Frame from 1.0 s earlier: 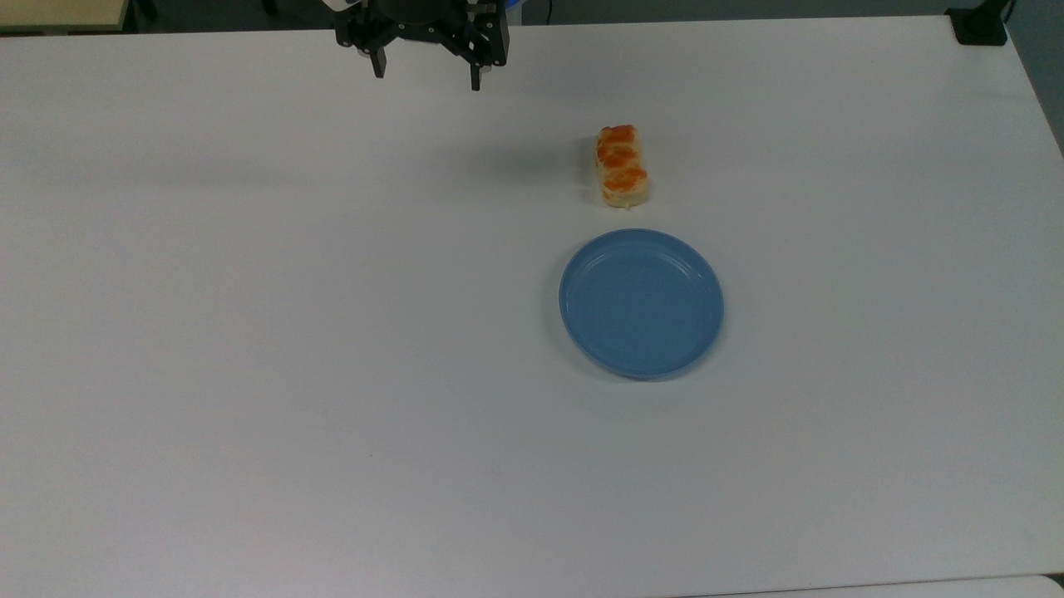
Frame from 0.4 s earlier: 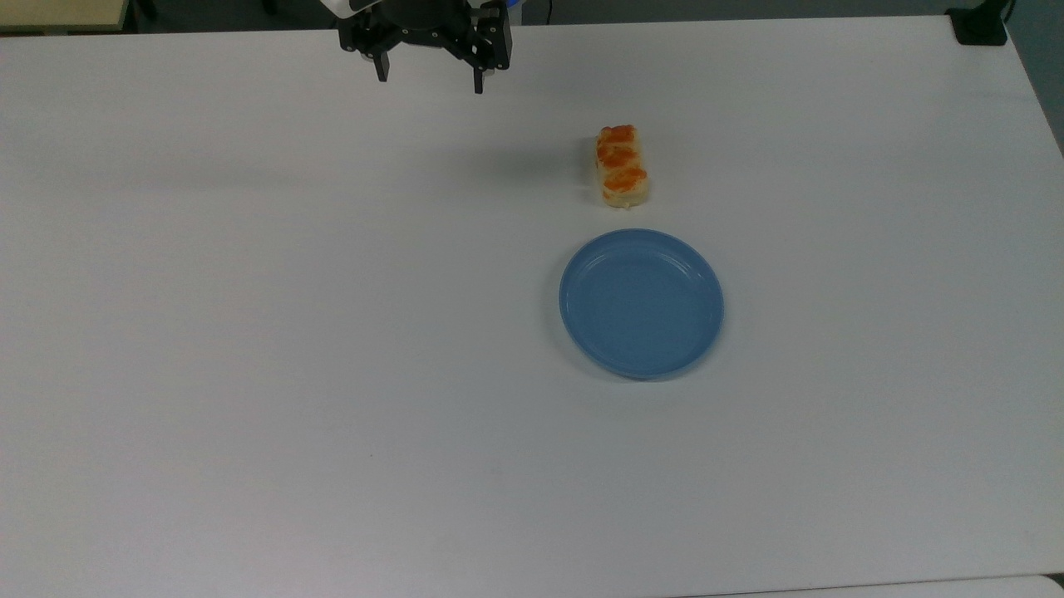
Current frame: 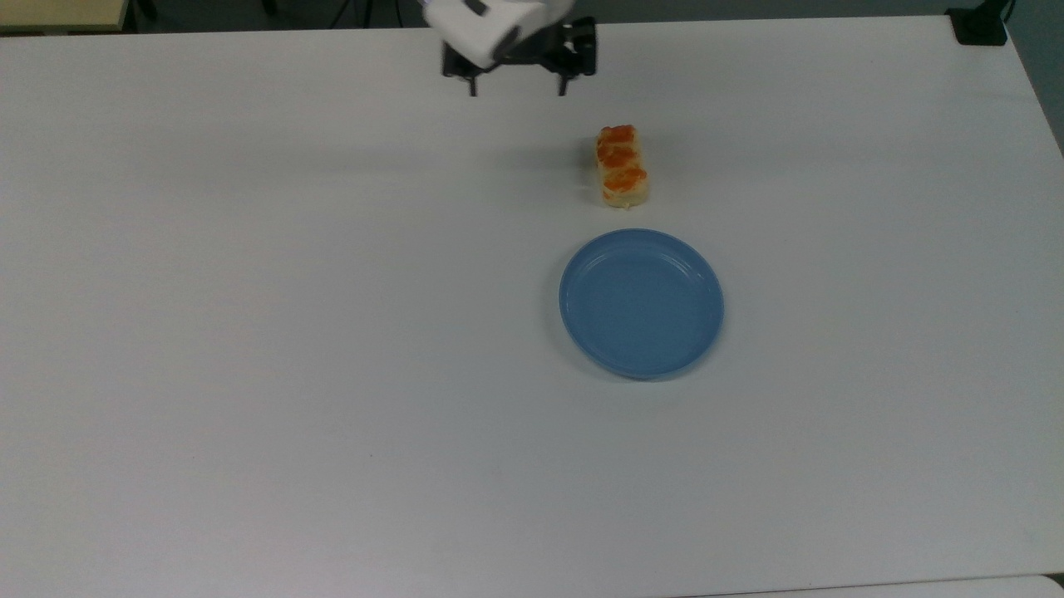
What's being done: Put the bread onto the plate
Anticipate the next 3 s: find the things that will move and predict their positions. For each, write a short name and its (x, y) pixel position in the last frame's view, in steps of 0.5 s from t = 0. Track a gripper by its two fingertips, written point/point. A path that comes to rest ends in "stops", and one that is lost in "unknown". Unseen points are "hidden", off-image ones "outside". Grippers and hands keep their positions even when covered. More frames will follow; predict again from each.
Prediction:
golden bread: (622, 166) (622, 166) (624, 166) (642, 181) (650, 242) (647, 297) (647, 297)
robot gripper: (474, 96)/(560, 95) (570, 141)/(643, 140) (594, 171)/(650, 170) (624, 183)/(662, 184) (630, 237)/(665, 242) (597, 270)/(651, 277) (530, 204)/(619, 218)

